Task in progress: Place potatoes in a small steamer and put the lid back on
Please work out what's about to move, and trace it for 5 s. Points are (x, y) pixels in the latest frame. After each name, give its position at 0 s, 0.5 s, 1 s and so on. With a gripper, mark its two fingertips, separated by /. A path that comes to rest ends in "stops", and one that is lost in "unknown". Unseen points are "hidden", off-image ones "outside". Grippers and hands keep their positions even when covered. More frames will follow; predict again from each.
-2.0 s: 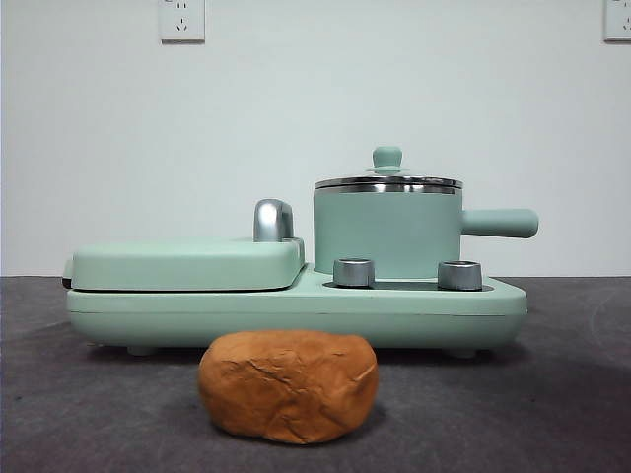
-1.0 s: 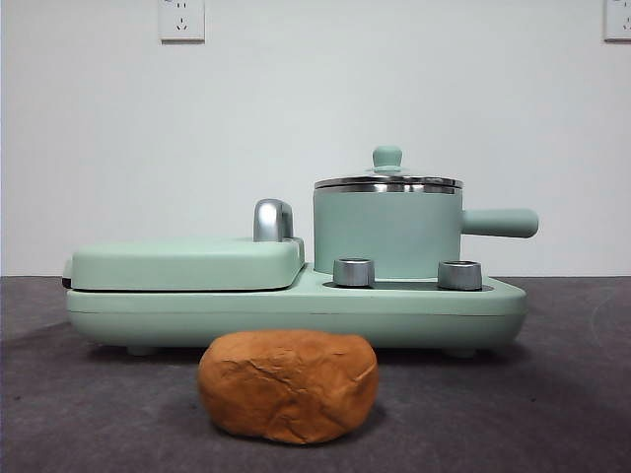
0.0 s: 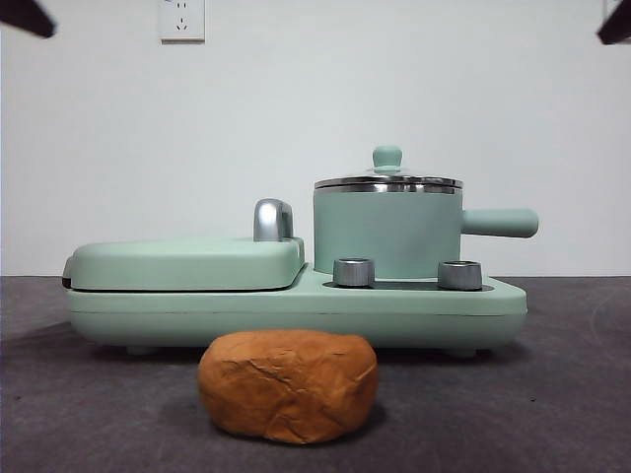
glass lid with green knob: (388, 175) (388, 175) (388, 175) (388, 175) (388, 175) (388, 175) (388, 175) (388, 175) (388, 172) (382, 140) (364, 62)
left gripper: (47, 37)/(55, 29) (113, 13)/(126, 7) (159, 7)/(169, 2) (246, 44)/(268, 34) (330, 96)/(357, 87) (372, 133)/(399, 127) (376, 153)/(404, 149) (383, 165)/(406, 161) (392, 162)/(406, 158) (383, 125)/(400, 121) (357, 38)/(378, 34)
right gripper: (598, 36)/(608, 43) (554, 31)/(564, 39) (549, 32)/(572, 35) (546, 32)/(574, 33) (546, 32)/(574, 33) (545, 29)/(573, 31) stops

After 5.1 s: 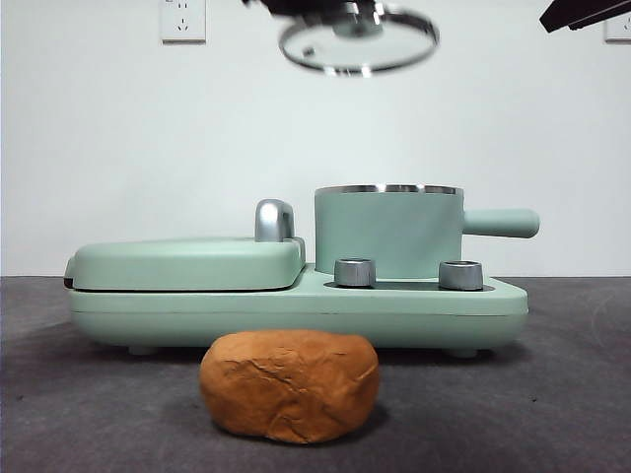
glass lid with green knob: (359, 39) (311, 2) (206, 8) (130, 20) (116, 22) stops
brown potato: (288, 386) (288, 386) (288, 386) (288, 386) (288, 386) (288, 385) (295, 304) (431, 72) (411, 58) (392, 129) hidden
right gripper: (543, 27)/(572, 29) (541, 24)/(570, 29) (500, 14)/(525, 26) (398, 146)/(430, 146) (309, 279)/(347, 269) (277, 391)/(322, 371) (310, 329)/(351, 310) (432, 71)/(491, 76) (405, 56)/(454, 63) (385, 131)/(426, 132) (380, 185)/(414, 183)

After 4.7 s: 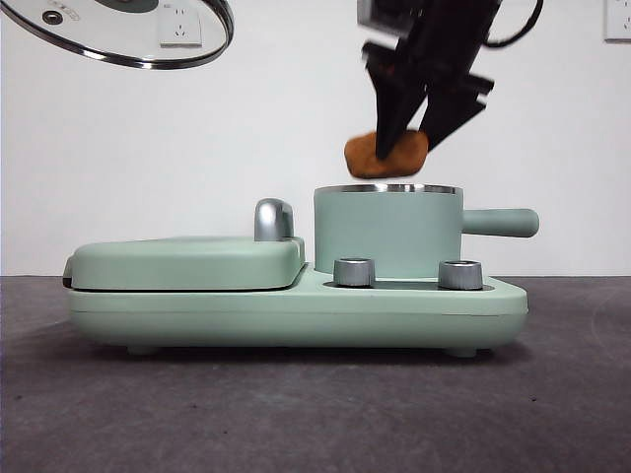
glass lid with green knob: (116, 22) (116, 22) (116, 22) (117, 20) (152, 15) (225, 22) (314, 78) (364, 89) (374, 129) (384, 165) (387, 172)
left gripper: outside outside outside outside outside outside (306, 57)/(329, 49) (356, 73)/(378, 65) (372, 114)/(390, 108) (386, 152)/(401, 147) (390, 165)/(405, 160)
right gripper: (381, 158)/(419, 157) (379, 197)/(412, 195) (387, 161)/(423, 163) (457, 54)/(500, 63) outside outside outside outside outside outside outside

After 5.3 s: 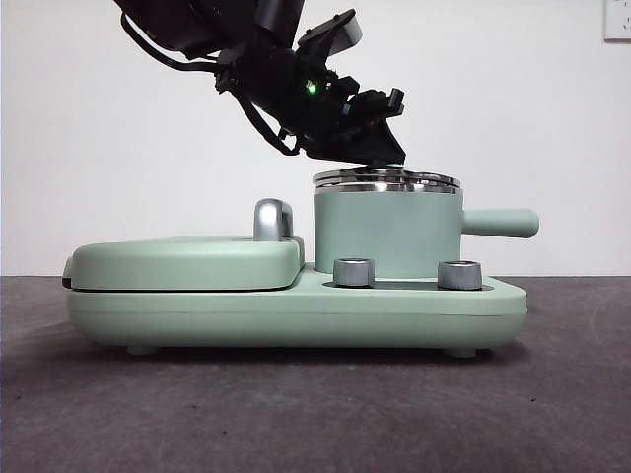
left gripper: (390, 165)/(405, 160) (391, 164)/(406, 159) (393, 162)/(406, 157) (392, 162)/(405, 157) (392, 163)/(406, 159) (392, 164)/(406, 160) (375, 169)/(412, 166) (328, 88)/(363, 76) (201, 12)/(242, 11) (92, 20)/(133, 14) (16, 42)/(61, 7)

